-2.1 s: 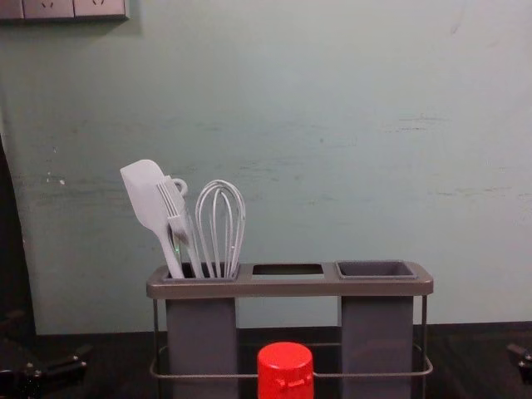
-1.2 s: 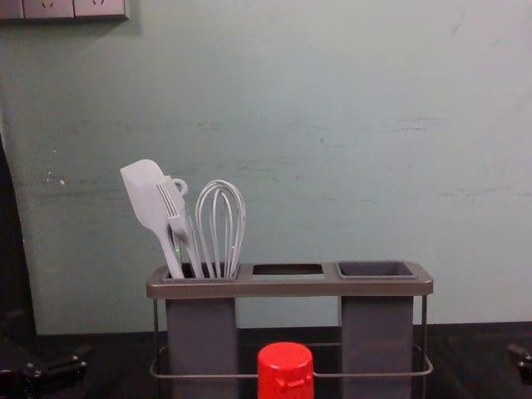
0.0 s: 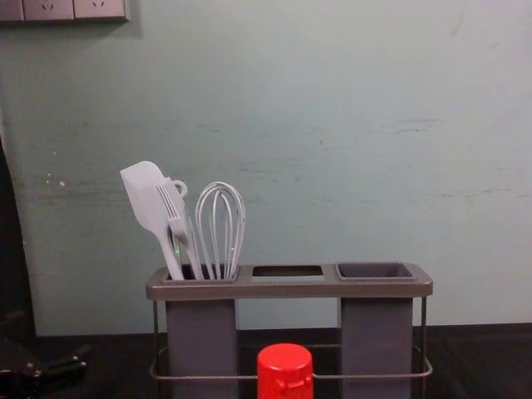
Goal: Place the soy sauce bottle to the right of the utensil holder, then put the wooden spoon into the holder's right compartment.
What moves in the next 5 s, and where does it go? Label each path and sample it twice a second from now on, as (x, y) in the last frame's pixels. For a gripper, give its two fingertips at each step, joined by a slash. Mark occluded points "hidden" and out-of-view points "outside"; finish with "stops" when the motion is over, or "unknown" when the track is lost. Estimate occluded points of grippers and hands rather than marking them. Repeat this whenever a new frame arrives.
soy sauce bottle with red cap: (285, 374) (285, 374) (285, 374) (285, 374) (285, 374) (288, 369) (305, 352) (375, 320) (481, 314) (524, 332) (498, 333)
right gripper: outside (445, 397)/(503, 396) (372, 397)/(437, 362) (310, 397)/(373, 360) (248, 397)/(309, 357) (250, 384)/(311, 351) (277, 332)/(331, 312) (351, 245)/(408, 232) (462, 232)/(511, 224) (520, 255)/(530, 253) (489, 261)/(512, 258)

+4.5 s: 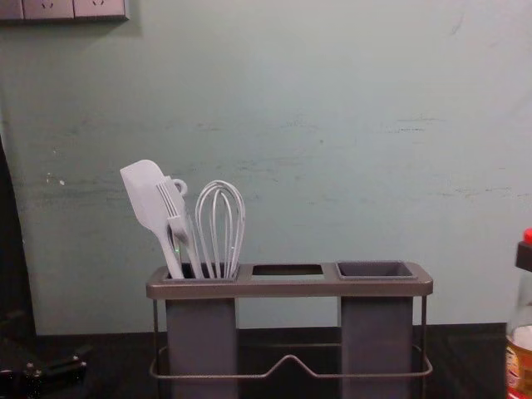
soy sauce bottle with red cap: (524, 332) (498, 333) (472, 333) (460, 334) stops
right gripper: (520, 255)/(530, 253) (489, 261)/(512, 258) (459, 268)/(492, 263) (449, 247)/(495, 238) (451, 209)/(508, 195) (423, 203)/(488, 182) (348, 300)/(414, 270) (327, 355)/(387, 338) (309, 397)/(366, 391) outside outside

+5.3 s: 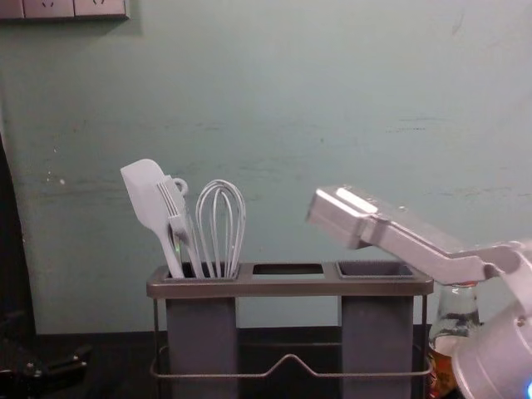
wooden spoon: hidden hidden hidden hidden hidden hidden (382, 357) (426, 297) (430, 284) (428, 266) (409, 176)
right gripper: outside outside outside outside outside outside (332, 377)/(412, 337) (359, 281)/(437, 237) (363, 259)/(445, 213) (362, 236)/(443, 193) (354, 124)/(433, 96)

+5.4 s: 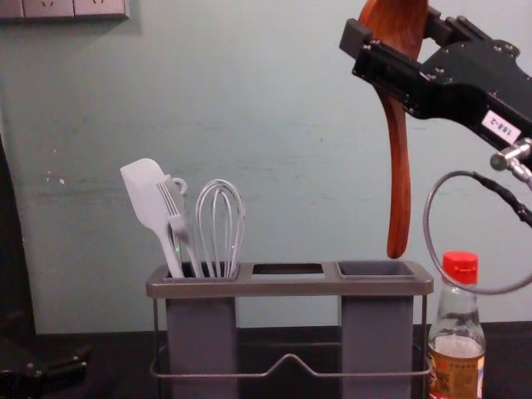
wooden spoon: (395, 104) (387, 123) (372, 204) (373, 234) (372, 241) (352, 269) stops
right gripper: (347, 35)/(424, 18) (344, 61)/(415, 49) (330, 148)/(396, 131) (334, 180)/(399, 162) (335, 188)/(400, 170) (334, 102)/(407, 76) (364, 29)/(437, 5) (449, 98)/(490, 60) (517, 177)/(530, 134) (515, 276)/(530, 259) (498, 290)/(530, 277)

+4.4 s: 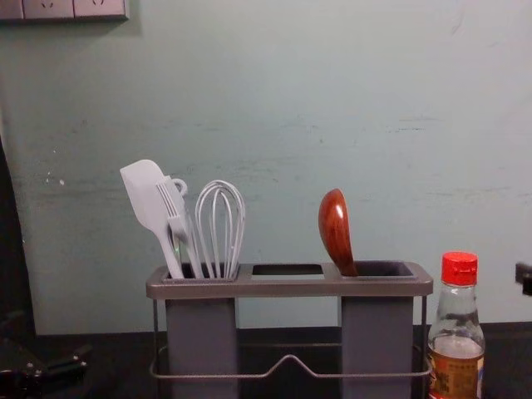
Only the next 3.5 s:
right gripper: (519, 273)/(530, 255) (501, 287)/(530, 274) (495, 293)/(530, 280) stops

